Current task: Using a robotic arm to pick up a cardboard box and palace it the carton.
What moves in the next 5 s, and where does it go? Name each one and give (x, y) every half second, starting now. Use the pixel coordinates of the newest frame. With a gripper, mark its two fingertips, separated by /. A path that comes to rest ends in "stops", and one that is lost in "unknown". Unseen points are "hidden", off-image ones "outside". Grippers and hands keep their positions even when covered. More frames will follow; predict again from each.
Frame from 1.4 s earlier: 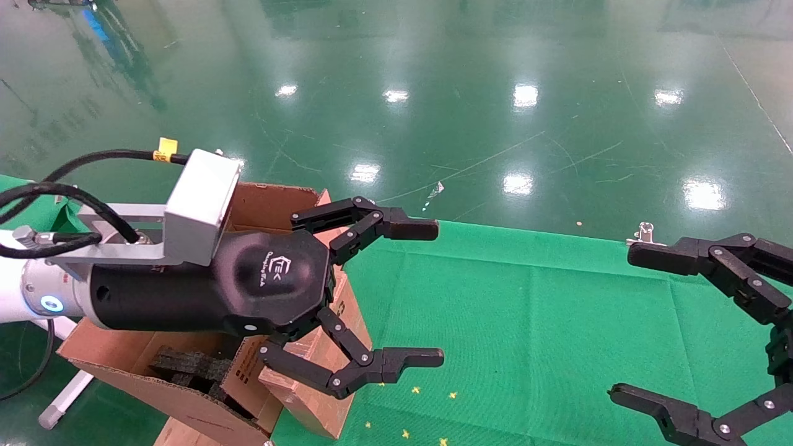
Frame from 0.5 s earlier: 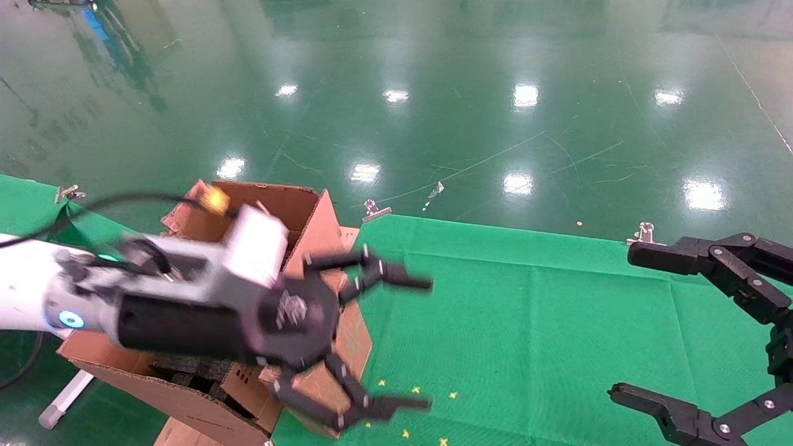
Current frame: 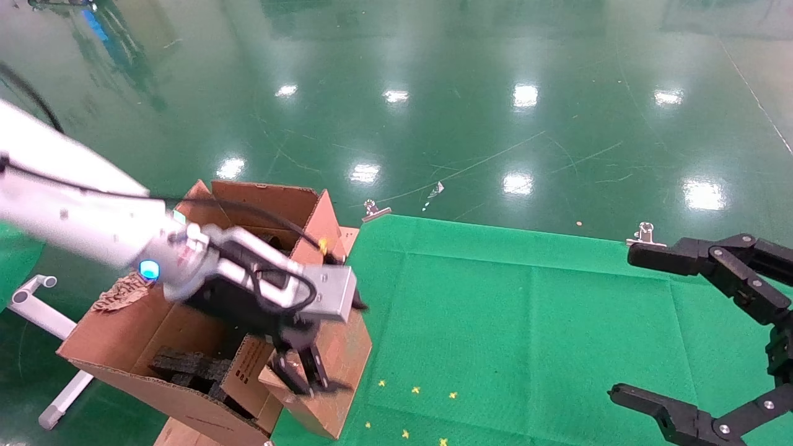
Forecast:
small brown cardboard box: (317, 353) (317, 353) (317, 353) (317, 353) (317, 353) (315, 353) (311, 352) (307, 351) (265, 322) (214, 286) (163, 250)
left gripper: (367, 308)/(351, 389) (339, 312)/(327, 377) (312, 315)/(304, 365) (299, 316)/(304, 364) (295, 316)/(318, 369) (288, 321)/(322, 373) (277, 335)/(309, 375) (266, 348)/(296, 377) (225, 318)/(254, 343) (175, 278)/(204, 298) (126, 237)/(155, 254)
right gripper: (629, 254)/(611, 393) (629, 254)/(611, 393) (629, 254)/(611, 393) (629, 254)/(611, 393) (629, 254)/(611, 393) (625, 258)/(608, 385) (615, 269)/(600, 364) (604, 280)/(593, 344) (601, 289)/(592, 333) (599, 297)/(592, 325) (598, 304)/(593, 317)

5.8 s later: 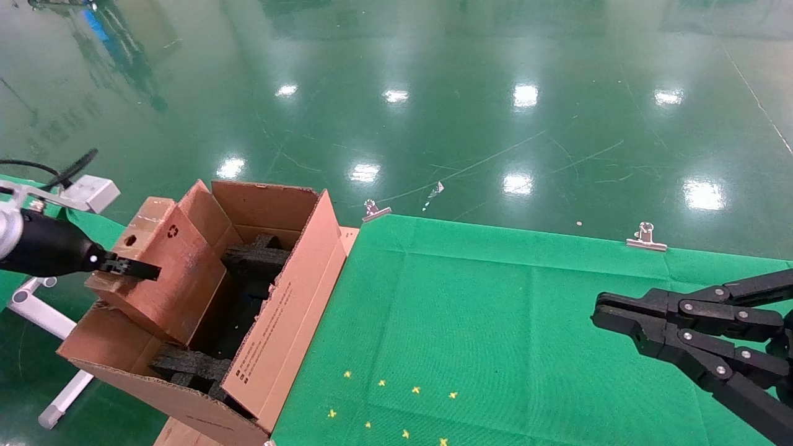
small brown cardboard box: (160, 273) (170, 290) (180, 307) (188, 315) (193, 311) (201, 315) (214, 332) stops
left gripper: (133, 255)/(160, 273) (147, 280)/(175, 298) (161, 304)/(190, 323) (168, 314)/(200, 337) (162, 304)/(201, 335) (165, 268)/(204, 297) (180, 193)/(209, 206) (222, 171)/(255, 192) (294, 178)/(327, 213) (358, 195)/(383, 253) (405, 211)/(421, 303)
right gripper: (597, 305)/(592, 317) (608, 286)/(598, 344) (619, 268)/(604, 371) (626, 256)/(608, 389) stops

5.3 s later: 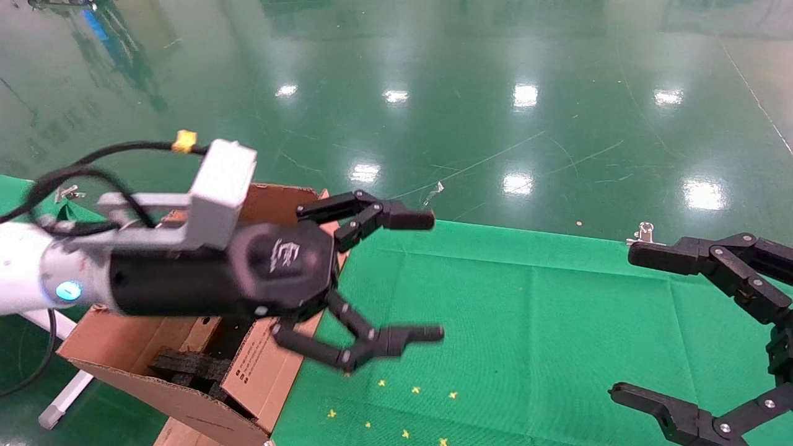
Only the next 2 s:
left gripper: (434, 221)/(444, 333) (436, 228)/(443, 354) stops

